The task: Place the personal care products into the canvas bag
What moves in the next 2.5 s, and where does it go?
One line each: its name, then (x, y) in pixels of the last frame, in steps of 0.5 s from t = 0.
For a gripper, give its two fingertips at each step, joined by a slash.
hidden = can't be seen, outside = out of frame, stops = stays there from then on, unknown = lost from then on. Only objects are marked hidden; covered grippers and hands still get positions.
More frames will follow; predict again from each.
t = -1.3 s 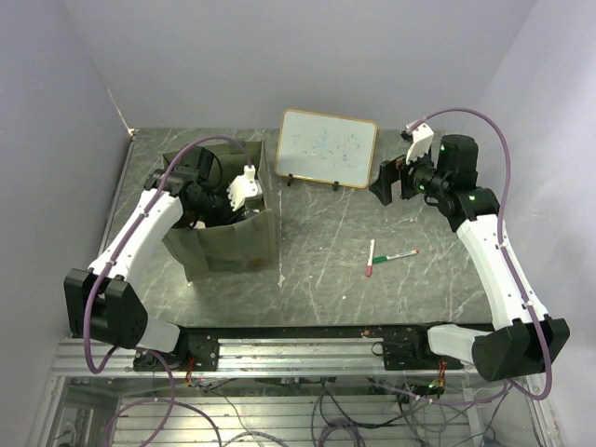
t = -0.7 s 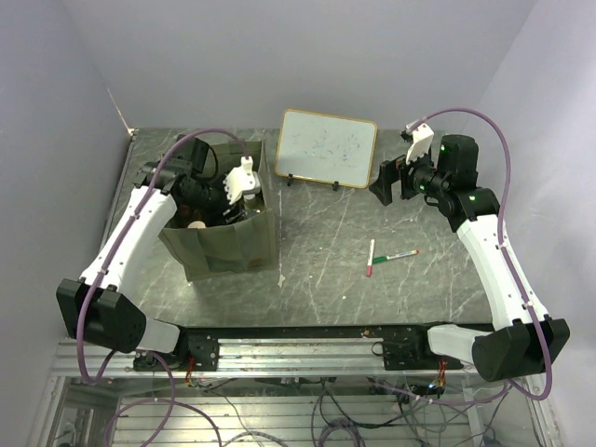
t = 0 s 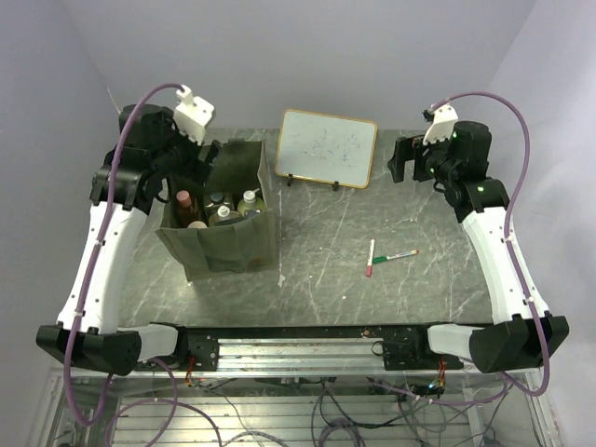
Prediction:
robot's left gripper: (183, 142)/(215, 162) (154, 131)/(195, 142) (133, 130)/(177, 140) (139, 140)/(181, 150) (142, 149)/(183, 158) (142, 155)/(184, 162)
robot's right gripper: (389, 163)/(423, 155) (396, 150)/(432, 145) (417, 142)/(459, 139) (419, 144)/(461, 142) (421, 153)/(462, 151) (420, 161)/(461, 159)

